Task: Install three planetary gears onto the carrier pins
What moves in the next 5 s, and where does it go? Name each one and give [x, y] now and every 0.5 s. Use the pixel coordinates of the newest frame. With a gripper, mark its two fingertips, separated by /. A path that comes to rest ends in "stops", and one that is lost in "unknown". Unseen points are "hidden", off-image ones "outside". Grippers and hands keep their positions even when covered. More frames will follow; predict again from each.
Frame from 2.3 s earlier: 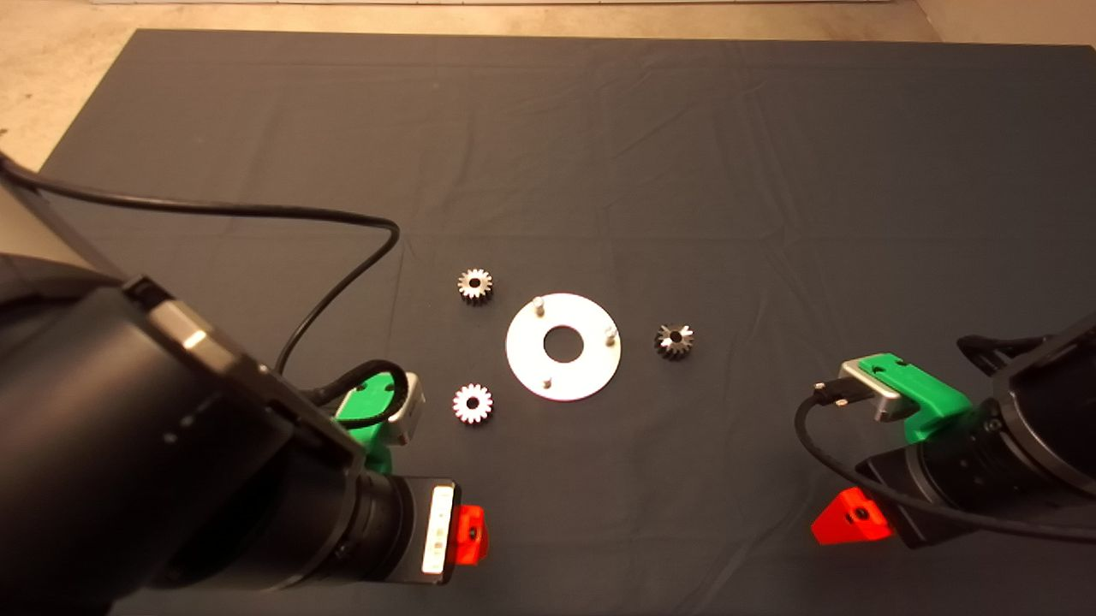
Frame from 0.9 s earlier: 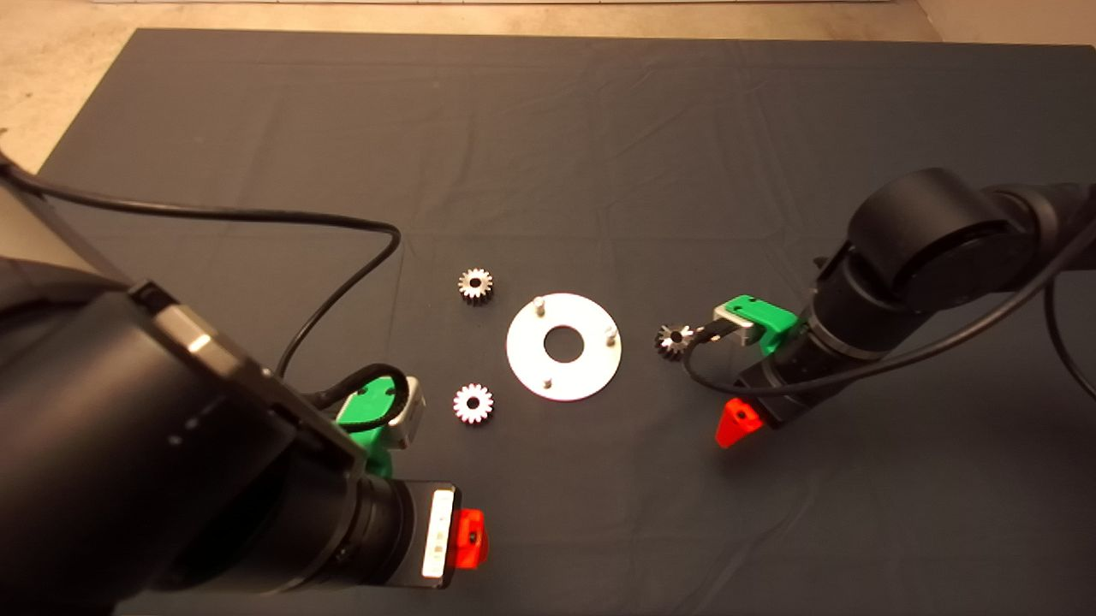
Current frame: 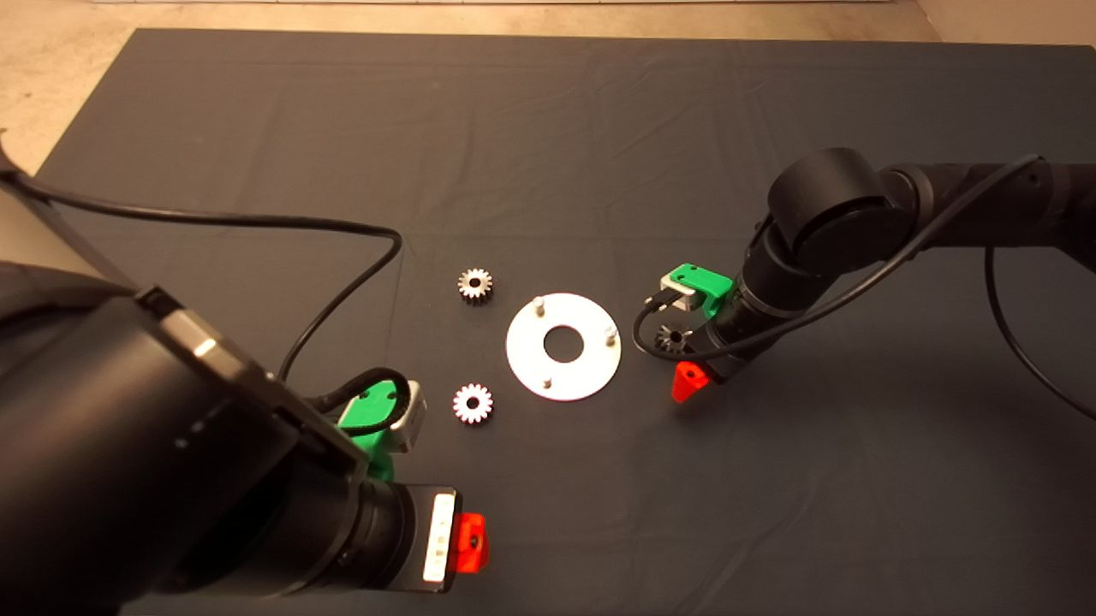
robot's right gripper: [682, 395]/[736, 354] [673, 365]/[724, 323] [662, 361]/[712, 319] [659, 359]/[709, 319] [645, 361]/[695, 319] [643, 359]/[689, 320] [645, 362]/[686, 329] [649, 357]/[685, 329] [653, 351]/[685, 327] stops

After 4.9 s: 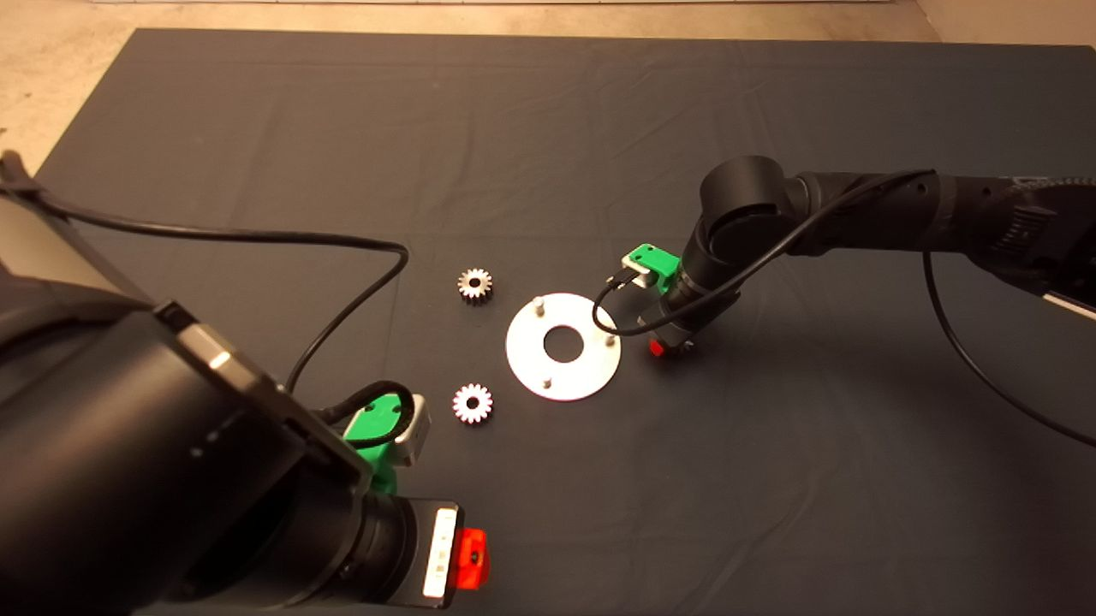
small silver gear: [675, 341] [675, 341] [676, 337] [676, 324] [657, 316] [628, 321] [612, 324] stops
robot's right gripper: [657, 347]/[681, 328] [659, 346]/[680, 329] [659, 344]/[680, 328] [660, 330]/[681, 315] [640, 319]/[661, 303] [617, 324]/[638, 307] [594, 327]/[615, 309] stops

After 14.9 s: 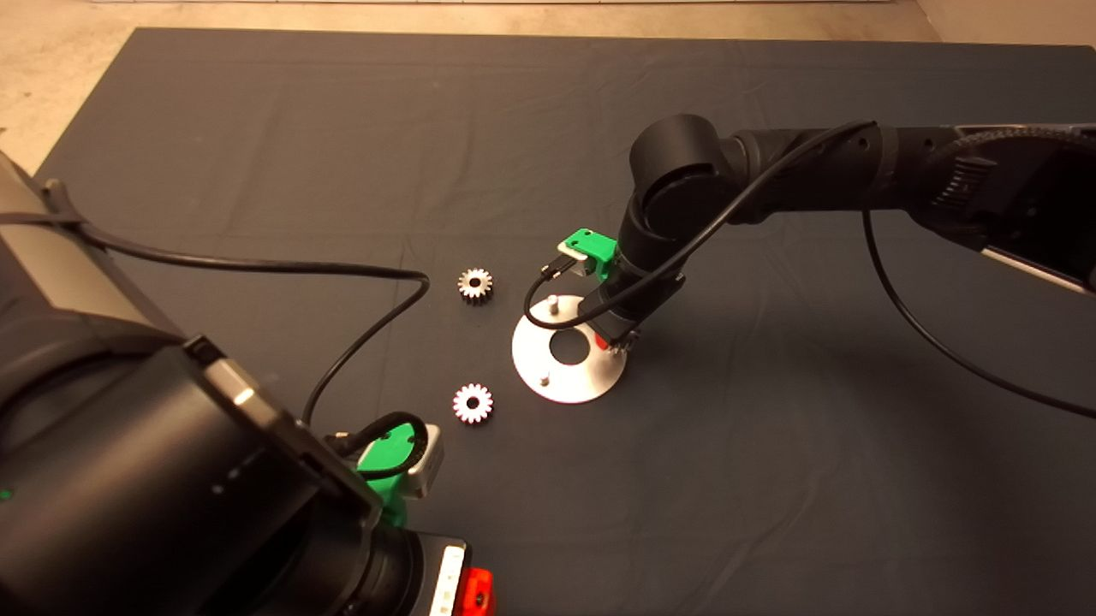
robot's right gripper: [604, 341]/[625, 324] [604, 341]/[625, 324] [604, 341]/[625, 324] [604, 341]/[625, 324] [604, 342]/[625, 324] [603, 346]/[625, 329] [603, 346]/[624, 329] [603, 348]/[624, 330] [601, 351]/[626, 330] [598, 354]/[626, 331] [616, 351]/[647, 326]

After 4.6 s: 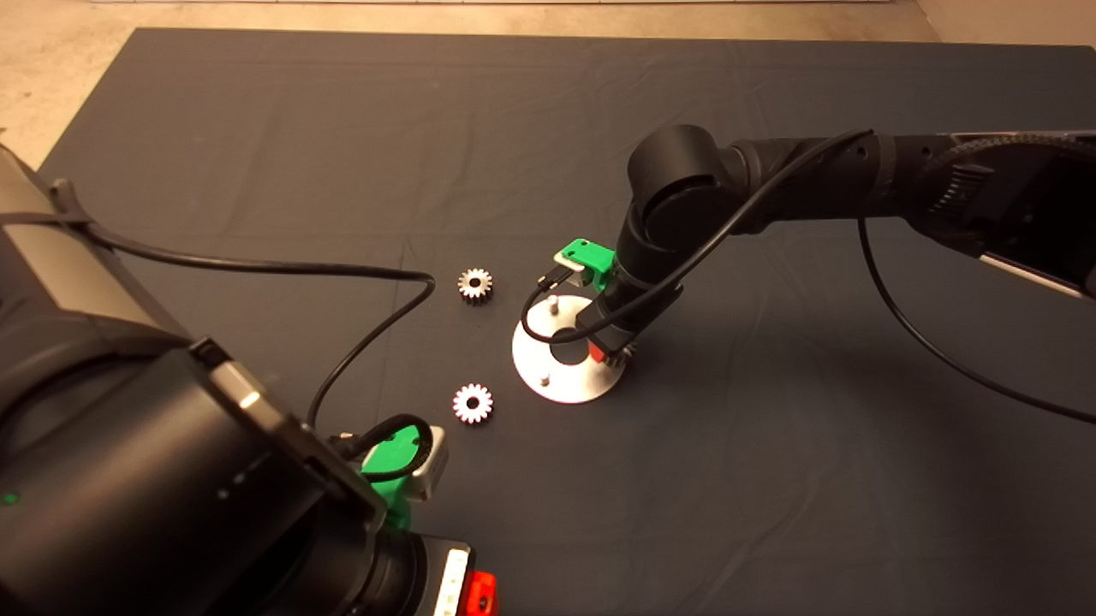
robot's left gripper: [356, 601]/[479, 614] [360, 591]/[481, 613] [411, 491]/[517, 507] [430, 365]/[518, 372] [424, 302]/[503, 303] [439, 282]/[511, 281] [447, 294]/[516, 293] [449, 292]/[518, 294] [454, 291]/[518, 294] stops
robot's right gripper: [598, 355]/[625, 331] [632, 347]/[665, 322] [702, 370]/[743, 340] [720, 407]/[762, 373] [725, 419]/[767, 385] [727, 421]/[768, 387] [728, 424]/[770, 390] [729, 425]/[771, 391] [730, 428]/[771, 393] [736, 432]/[778, 397] [738, 435]/[780, 400]

